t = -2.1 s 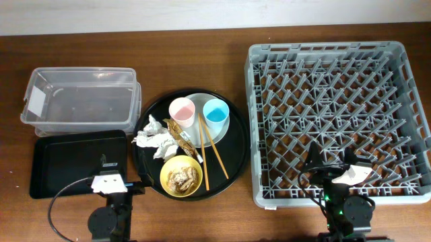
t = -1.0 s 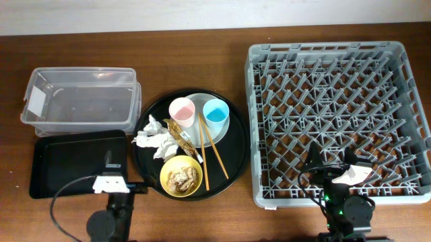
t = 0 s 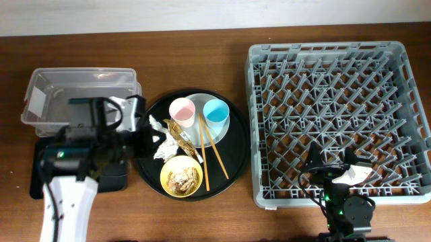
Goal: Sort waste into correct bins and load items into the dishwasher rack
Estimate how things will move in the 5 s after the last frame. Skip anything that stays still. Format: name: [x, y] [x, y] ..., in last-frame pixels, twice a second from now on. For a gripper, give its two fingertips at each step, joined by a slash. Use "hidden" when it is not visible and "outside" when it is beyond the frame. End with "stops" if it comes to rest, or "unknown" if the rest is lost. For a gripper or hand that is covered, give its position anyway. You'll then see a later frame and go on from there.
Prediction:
gold snack wrapper: [182, 140] [182, 140] [182, 140] [183, 140] [184, 140] [160, 126] [107, 103] [93, 102] stops
robot's left gripper: [166, 136]/[166, 136] [171, 146]/[184, 144] [173, 140]/[187, 138] [175, 142]/[189, 140] [179, 141]/[186, 139] [162, 120]/[162, 120] [87, 97]/[91, 94] [97, 118]/[116, 102] [142, 141]/[170, 138] [148, 136]/[175, 140] [158, 143]/[181, 150]

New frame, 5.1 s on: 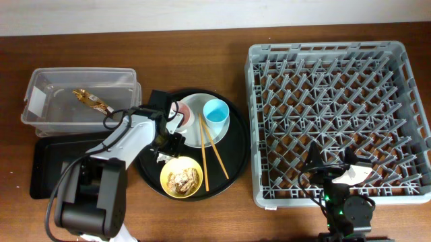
crumpled white napkin: [160, 141] [157, 131] [135, 106] [115, 97] [104, 102] stops
yellow bowl: [182, 177] [182, 177] [182, 177] [182, 177] [182, 177] [182, 177] [182, 177] [182, 177] [182, 177] [183, 177] [157, 164]
robot's left gripper: [160, 145]/[180, 152] [169, 146]/[169, 146] [148, 106]/[148, 106] [97, 88]/[99, 88] [94, 103]/[118, 97] [186, 151]/[192, 152] [199, 173]/[207, 174] [198, 179]/[204, 180] [200, 181]/[204, 182] [202, 180]/[202, 180] [191, 169]/[191, 169]

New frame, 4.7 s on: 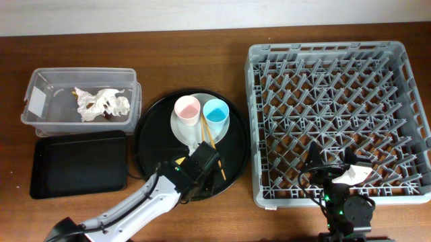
yellow bowl: [183, 176] [139, 156] [88, 151] [75, 147] [75, 140] [75, 138] [74, 138] [76, 137] [83, 135] [136, 141] [160, 148]
food scraps: hidden [119, 153] [83, 157] [76, 171] [79, 171] stops
robot's left gripper: [201, 180]/[201, 180] [170, 149]/[170, 149] [97, 135]/[97, 135] [73, 142]/[73, 142] [69, 137]/[69, 137] [68, 135]/[68, 135] [66, 134]/[66, 134] [67, 133]/[67, 133] [70, 133]/[70, 133] [140, 117]/[140, 117] [181, 151]/[181, 151]

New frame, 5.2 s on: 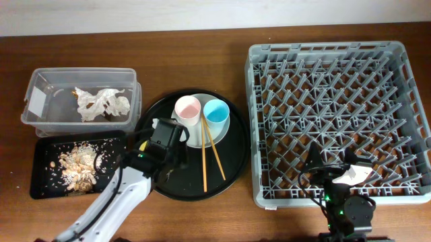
pink cup: [188, 110] [188, 110] [188, 110] [182, 112] [167, 115] [152, 119] [153, 120] stops
wooden chopstick: [203, 154] [203, 154] [203, 154] [203, 153] [201, 152] [199, 150] [229, 136] [258, 122] [281, 110] hidden [282, 112]
robot's left gripper: [177, 153]/[177, 153] [159, 136]/[181, 132] [74, 126]/[103, 103] [68, 129]/[96, 104] stops
robot's right gripper: [314, 143]/[345, 148] [308, 136]/[341, 137] [246, 136]/[256, 136] [197, 161]/[208, 158] [199, 162]/[207, 160] [200, 155]/[200, 155] [255, 111]/[255, 111] [282, 103]/[285, 103] [265, 105]/[277, 104] [205, 113]/[221, 105] [204, 121]/[211, 117]

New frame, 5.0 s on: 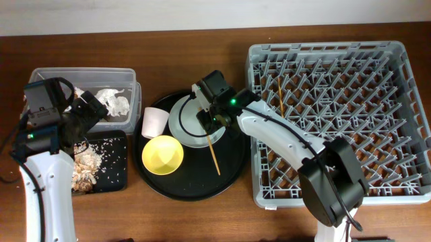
blue cup: hidden hidden [244, 61] [253, 73] [258, 83] [269, 86] [271, 93] stops
wooden chopstick: [209, 141] [209, 141] [209, 141] [209, 141] [209, 141] [209, 141] [209, 141] [209, 141] [209, 141] [208, 137] [261, 100]
robot's right gripper: [204, 121]/[211, 117] [209, 121]/[209, 121] [248, 65]/[248, 65] [262, 73]/[262, 73] [268, 85]/[268, 86] [282, 99]/[283, 100] [277, 95]/[280, 94] [217, 142]/[227, 136] [214, 156]/[225, 150] [219, 163]/[221, 162] [265, 122]/[266, 122]

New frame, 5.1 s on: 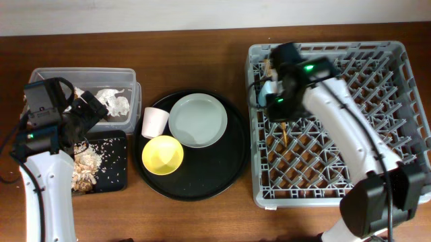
yellow bowl: [162, 155] [162, 155] [162, 155] [162, 155] [163, 154] [170, 154] hidden hidden [297, 108] [311, 112] [315, 114]
wooden chopstick: [275, 91] [304, 89] [296, 104] [291, 108] stops
robot's right gripper: [280, 118]/[280, 118] [306, 116]/[307, 116] [292, 119]/[304, 119] [194, 143]/[203, 135] [148, 174]/[155, 162] [161, 172]/[163, 168] [174, 154]/[174, 154] [253, 111]/[253, 111] [301, 107]/[301, 107] [318, 108]/[318, 108] [340, 114]/[339, 123]

